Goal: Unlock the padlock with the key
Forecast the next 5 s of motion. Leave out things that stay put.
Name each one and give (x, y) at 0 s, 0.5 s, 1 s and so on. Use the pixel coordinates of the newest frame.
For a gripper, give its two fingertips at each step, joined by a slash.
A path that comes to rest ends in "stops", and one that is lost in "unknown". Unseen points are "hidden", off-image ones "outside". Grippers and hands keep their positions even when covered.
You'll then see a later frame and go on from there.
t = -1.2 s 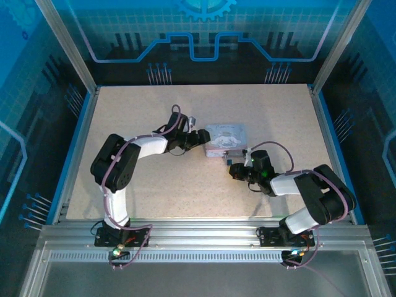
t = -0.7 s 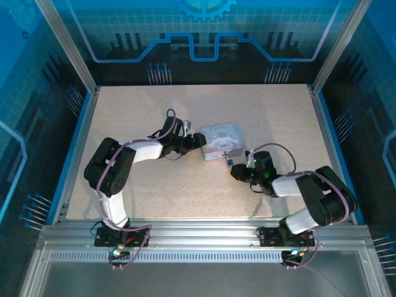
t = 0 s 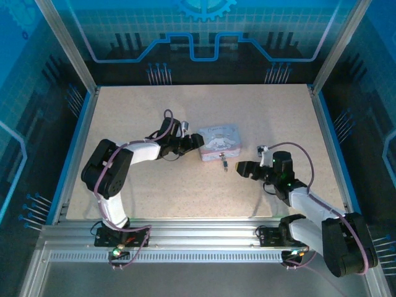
small silver key: (226, 169) (226, 169) (225, 169) (223, 169) (222, 169) (221, 169) (219, 169) (218, 169) (218, 168) (221, 166) (225, 165)
robot's right gripper: (236, 164)/(245, 165) (227, 158)/(235, 160) (217, 160)/(226, 161) (217, 158)/(225, 158) (217, 158)/(223, 158) (218, 159)/(222, 159) (219, 159)/(222, 159) (221, 160)/(222, 160) (223, 160)/(223, 160) (227, 158)/(227, 158) (232, 156)/(233, 156)

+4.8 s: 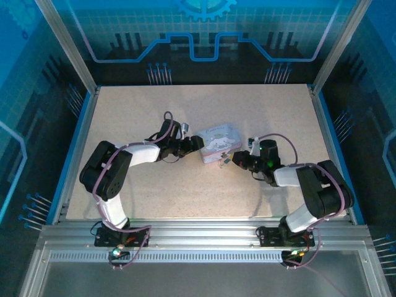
small blue padlock: (228, 160) (233, 161) (234, 180) (229, 188) (227, 187) stops
small silver key: (223, 165) (229, 167) (232, 187) (228, 195) stops
robot's left gripper: (192, 151)/(202, 146) (191, 150)/(202, 145) (182, 144)/(195, 138) (166, 135)/(182, 130) (156, 132)/(173, 127) (132, 123)/(153, 119) (117, 144)/(141, 140) (115, 149)/(138, 145) (121, 147)/(143, 144) (128, 139)/(148, 138) (129, 138)/(149, 137)
robot's right gripper: (231, 157)/(231, 157) (236, 157)/(236, 157) (236, 176)/(236, 176) (232, 185)/(232, 185) (224, 179)/(230, 180) (245, 152)/(259, 152) (270, 154)/(293, 154) (270, 146)/(292, 147) (263, 142)/(284, 140) (255, 143)/(275, 140) (255, 139)/(275, 135)

